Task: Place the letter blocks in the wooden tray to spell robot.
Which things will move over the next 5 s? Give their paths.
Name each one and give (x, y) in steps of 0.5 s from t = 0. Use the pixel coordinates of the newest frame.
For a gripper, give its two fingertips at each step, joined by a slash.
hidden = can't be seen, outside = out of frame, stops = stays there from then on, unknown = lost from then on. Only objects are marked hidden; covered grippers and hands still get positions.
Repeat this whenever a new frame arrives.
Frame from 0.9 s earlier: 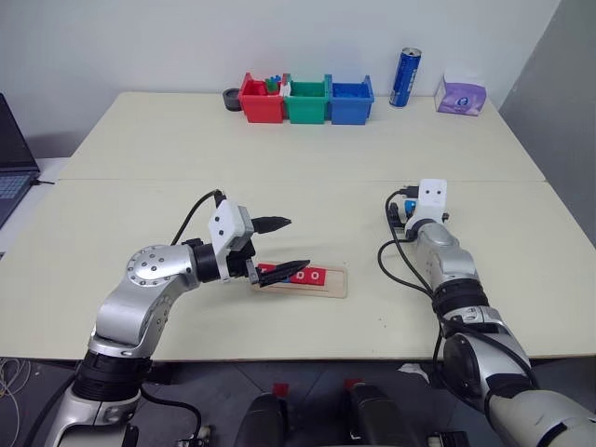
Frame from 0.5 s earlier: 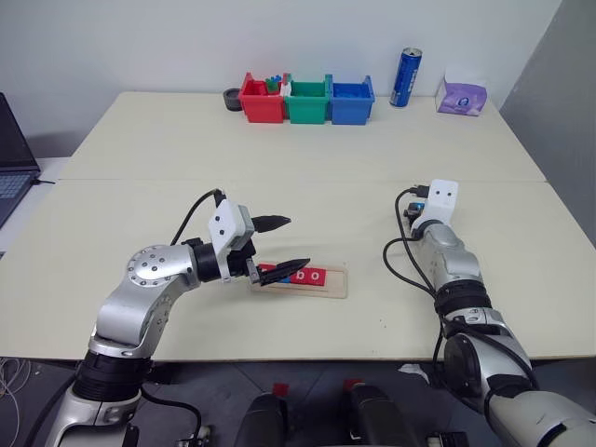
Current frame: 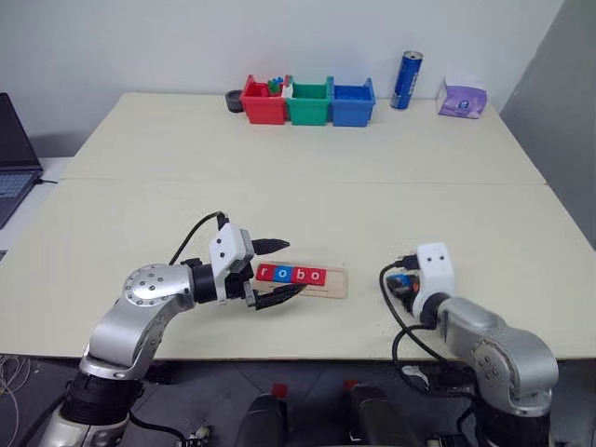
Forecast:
blue letter t block: (401, 283) (398, 292) (396, 293) (398, 294) (391, 291) (345, 269) (343, 274) (340, 276) stops
left gripper: (290, 244)/(306, 285) (297, 249)/(312, 292) (311, 260)/(319, 308) (315, 258)/(322, 307) (312, 257)/(319, 305) (272, 247)/(279, 291) (272, 243)/(280, 288) stops
right gripper: (389, 286)/(406, 279) (372, 283)/(403, 273) (401, 300)/(406, 261) (395, 313)/(393, 278) (389, 302)/(387, 282) (341, 278)/(343, 260) (339, 284)/(341, 265) (341, 282)/(343, 261) (344, 279)/(348, 253) (346, 275)/(348, 267) (342, 278)/(343, 274)

